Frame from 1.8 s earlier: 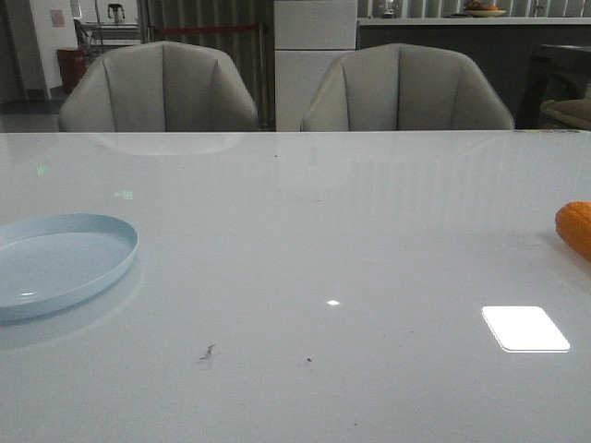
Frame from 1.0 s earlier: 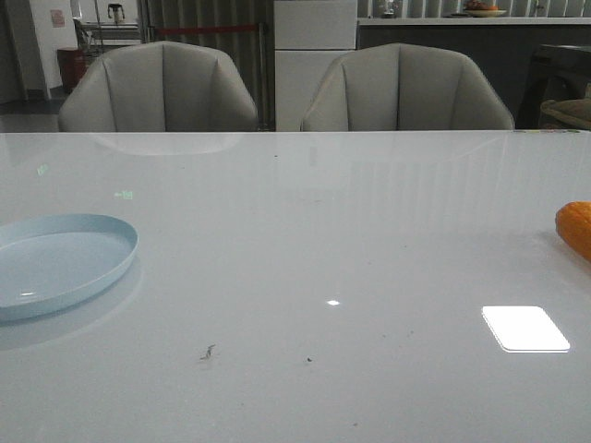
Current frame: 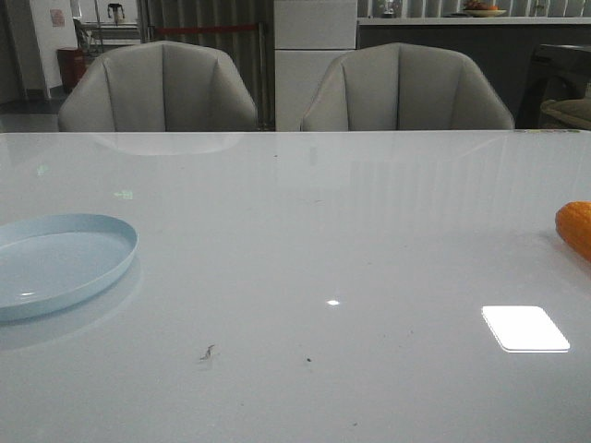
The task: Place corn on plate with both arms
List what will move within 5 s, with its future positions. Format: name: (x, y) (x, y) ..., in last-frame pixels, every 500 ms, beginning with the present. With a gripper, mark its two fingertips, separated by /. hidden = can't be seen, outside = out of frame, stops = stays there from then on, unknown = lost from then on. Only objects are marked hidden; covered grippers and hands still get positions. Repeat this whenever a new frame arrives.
light blue plate: (35, 266) (35, 266) (35, 266) (35, 266) (35, 266) (35, 266) (35, 266) (51, 256) (71, 244) (197, 196) (284, 199)
robot's left gripper: outside outside outside outside outside outside outside outside outside (88, 170)/(97, 167) (224, 176)/(233, 173)

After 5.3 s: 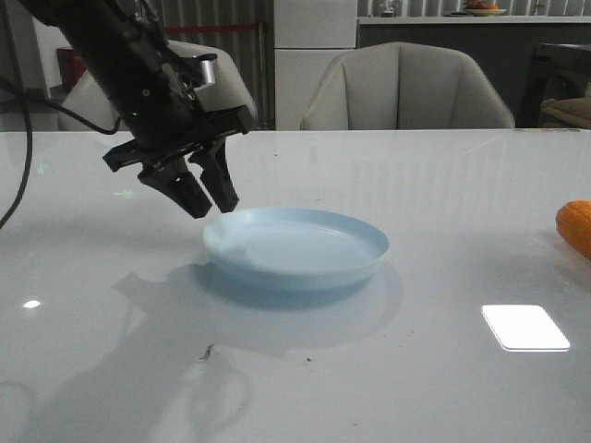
light blue plate: (295, 248) (304, 255) stops
orange corn cob: (589, 234) (589, 234) (589, 234) (589, 234) (589, 234) (589, 234) (589, 236) (581, 222) (470, 144) (366, 137) (322, 194)
robot's left gripper: (213, 219)/(234, 215) (202, 214)/(232, 209) (104, 117)/(135, 116) outside outside outside outside outside outside stops
robot's right gripper: outside outside outside outside outside outside outside outside (440, 147)/(479, 160) (295, 142)/(334, 157) (285, 214)/(325, 227)

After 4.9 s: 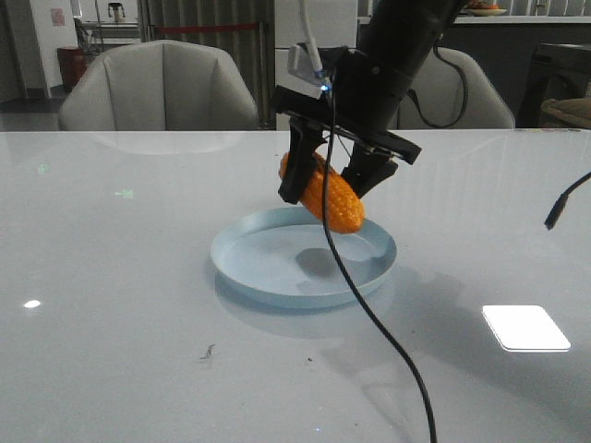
orange corn cob: (322, 192) (322, 200) (267, 241) (287, 243) stops
robot's right gripper: (284, 204)/(324, 217) (285, 215)/(325, 228) (285, 217)/(336, 231) (331, 124)/(383, 132) outside outside outside outside stops

